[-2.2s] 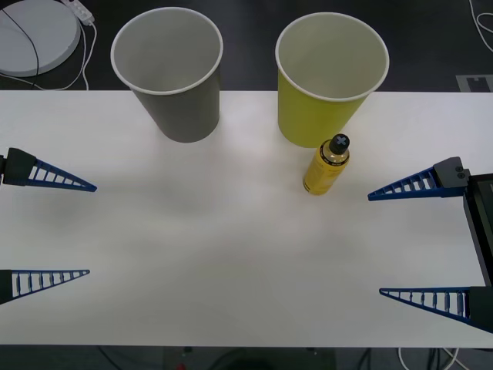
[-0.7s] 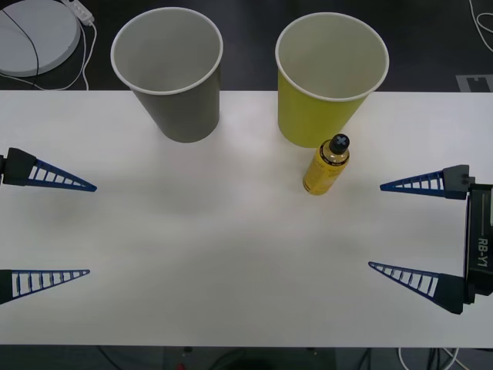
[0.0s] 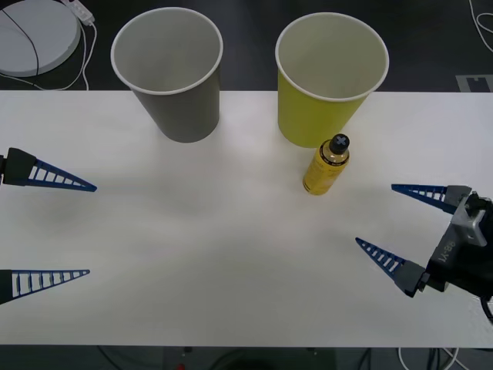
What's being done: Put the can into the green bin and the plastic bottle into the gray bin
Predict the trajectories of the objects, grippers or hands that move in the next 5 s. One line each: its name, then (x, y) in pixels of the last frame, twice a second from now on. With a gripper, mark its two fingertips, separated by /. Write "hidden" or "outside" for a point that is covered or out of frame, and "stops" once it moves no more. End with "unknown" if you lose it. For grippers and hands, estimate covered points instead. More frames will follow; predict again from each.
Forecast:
robot's right gripper: (360, 241)/(391, 190) (372, 220)/(416, 183) (367, 218)/(418, 194) (346, 211)/(395, 190) (334, 205)/(380, 183) (325, 196)/(370, 174) (316, 186)/(360, 165) (304, 176)/(346, 155) (293, 170)/(335, 149) (293, 168)/(335, 146) (298, 167)/(340, 146)

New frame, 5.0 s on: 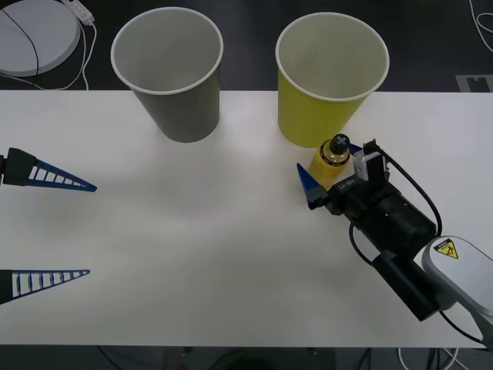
yellow-labeled plastic bottle: (326, 166) (326, 166) (327, 166) (326, 166) (324, 170) (321, 170) (326, 162) (332, 157) (334, 157) (334, 151) (336, 134)
robot's right gripper: (298, 167)/(340, 146) (300, 166)/(342, 145) (315, 157)/(327, 152) (313, 156)/(323, 152) (312, 161)/(321, 156) (307, 162)/(315, 156) (310, 155)/(318, 146) (315, 151)/(322, 142) (315, 152)/(323, 143) (310, 148)/(317, 138) (312, 133)/(319, 123)

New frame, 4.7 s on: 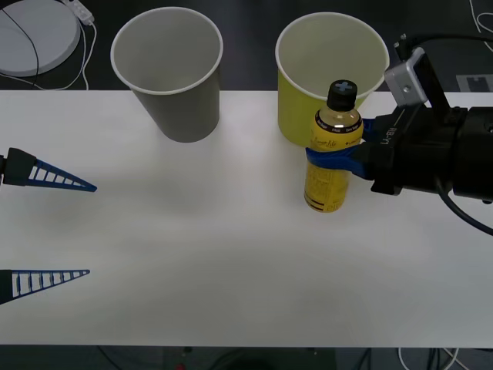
yellow-labeled plastic bottle: (334, 149) (336, 127) (337, 108) (344, 85) (330, 61) (303, 36) (269, 13) (239, 5) (216, 13) (192, 20) (182, 21)
robot's right gripper: (310, 144)/(318, 135) (312, 123)/(319, 113) (311, 108)/(319, 97) (320, 86)/(328, 74) (303, 66)/(311, 56) (278, 36)/(286, 26) (247, 10)/(256, 0) outside outside outside outside

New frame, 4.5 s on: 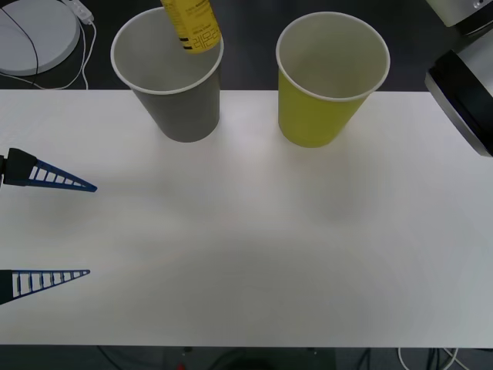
yellow-labeled plastic bottle: (190, 21) (182, 21) (173, 22) (168, 38) (165, 65) (163, 74) (172, 70) (180, 69) (180, 69) (175, 72) (172, 72)
robot's right gripper: outside outside outside outside outside outside outside (124, 1)/outside (146, 23)/outside (174, 58)/(207, 4) (216, 102)/(245, 46)

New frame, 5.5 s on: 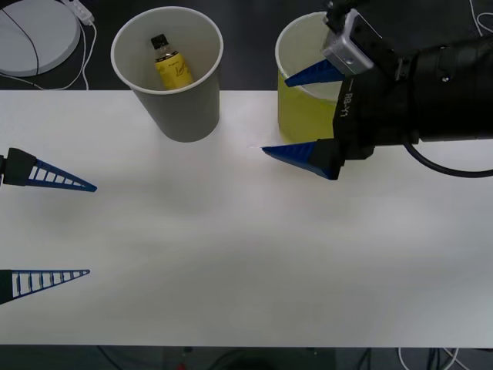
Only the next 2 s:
robot's right gripper: (268, 148)/(288, 86) (311, 190)/(322, 120) (336, 221)/(341, 147) (346, 231)/(351, 158) (346, 237)/(351, 164)

